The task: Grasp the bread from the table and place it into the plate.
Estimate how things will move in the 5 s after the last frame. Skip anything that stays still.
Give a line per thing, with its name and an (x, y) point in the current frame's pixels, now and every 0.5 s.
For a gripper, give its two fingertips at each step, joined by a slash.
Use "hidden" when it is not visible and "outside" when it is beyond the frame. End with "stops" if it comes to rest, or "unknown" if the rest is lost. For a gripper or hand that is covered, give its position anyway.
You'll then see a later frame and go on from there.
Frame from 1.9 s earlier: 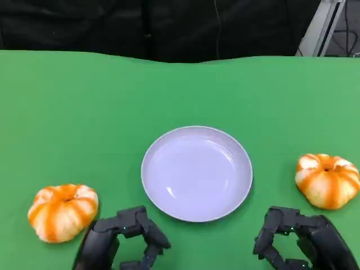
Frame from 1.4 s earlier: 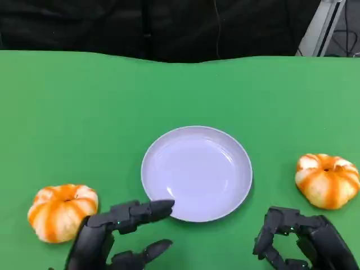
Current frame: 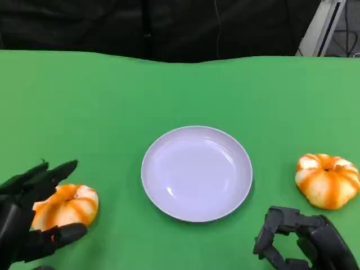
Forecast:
orange-striped round bread: (63, 213) (63, 213) (63, 213) (56, 207) (57, 205) (55, 201) (51, 192) (68, 180) (104, 157) (149, 145) (175, 149)
left gripper: (87, 229)/(77, 161) (85, 242)/(77, 175) (87, 253)/(84, 188) (75, 238)/(72, 183) (64, 230)/(70, 186) (61, 225)/(66, 187) (59, 220)/(58, 186) (75, 212)/(73, 177) (110, 192)/(111, 156) (153, 179)/(157, 145) (175, 183)/(183, 148)
right gripper: (265, 248)/(255, 253) (265, 248)/(255, 253) (265, 248)/(255, 254) (265, 247)/(254, 253) (265, 247)/(254, 253) (264, 246)/(254, 252) (264, 246)/(254, 252) (264, 246)/(253, 252) (264, 247)/(252, 252) (262, 246)/(251, 251) (260, 245)/(247, 250)

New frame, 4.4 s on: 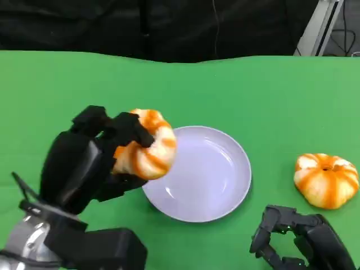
orange-striped round bread: (143, 145) (171, 147) (189, 157) (193, 162) (199, 170) (204, 181) (210, 192) stops
left gripper: (147, 179)/(150, 145) (172, 181)/(179, 146) (187, 189)/(199, 154) (191, 193)/(203, 158) (191, 198)/(214, 164) (196, 190)/(214, 151) (201, 182)/(214, 138) (201, 174)/(215, 126) (188, 163)/(202, 111) (172, 168)/(188, 113) (156, 172)/(173, 116)
right gripper: (263, 246)/(251, 251) (261, 246)/(249, 251) (256, 245)/(243, 249) (255, 245)/(241, 250) (255, 245)/(241, 249) (254, 245)/(240, 250) (253, 246)/(240, 251) (253, 246)/(239, 251) (253, 246)/(239, 251) (254, 247)/(241, 252) (255, 248)/(242, 252)

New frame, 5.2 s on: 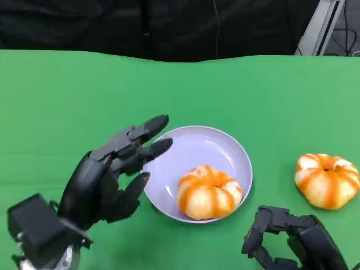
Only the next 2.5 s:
left gripper: (149, 174)/(168, 116) (126, 200)/(148, 140) (124, 229)/(139, 174) (147, 238)/(152, 196) (147, 245)/(164, 235) (139, 251)/(160, 259)

